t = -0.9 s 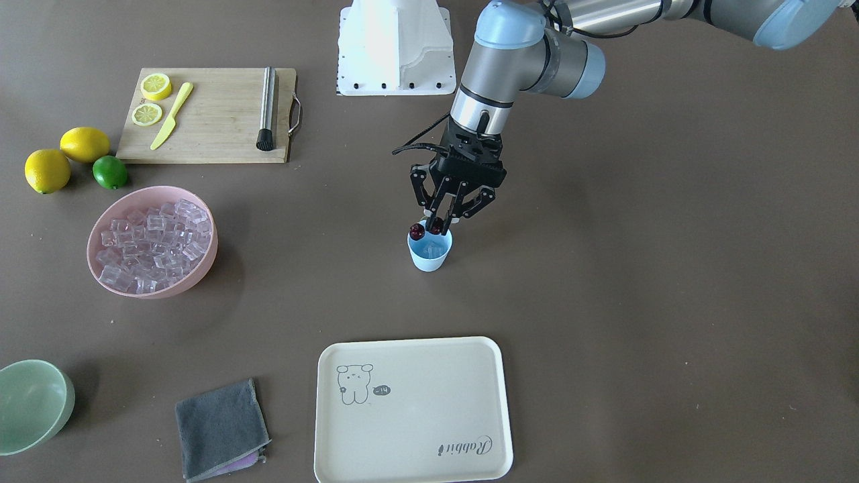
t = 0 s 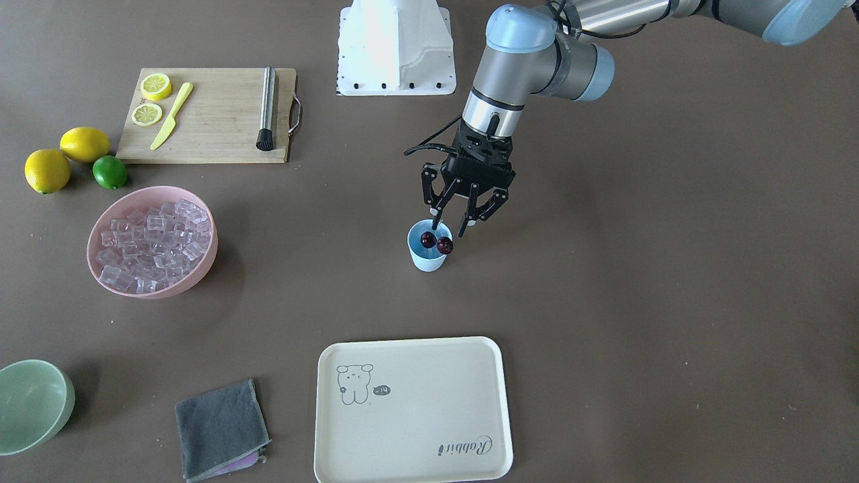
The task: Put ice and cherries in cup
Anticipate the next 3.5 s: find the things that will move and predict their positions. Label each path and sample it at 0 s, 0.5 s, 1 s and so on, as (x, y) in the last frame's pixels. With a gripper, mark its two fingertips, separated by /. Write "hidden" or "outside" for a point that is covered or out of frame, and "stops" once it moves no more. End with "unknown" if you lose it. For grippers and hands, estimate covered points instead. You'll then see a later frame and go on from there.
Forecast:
robot's left gripper: (456, 235)/(439, 230) (508, 244)/(455, 228) (663, 269)/(606, 256) (858, 255)/(802, 251) outside outside outside outside

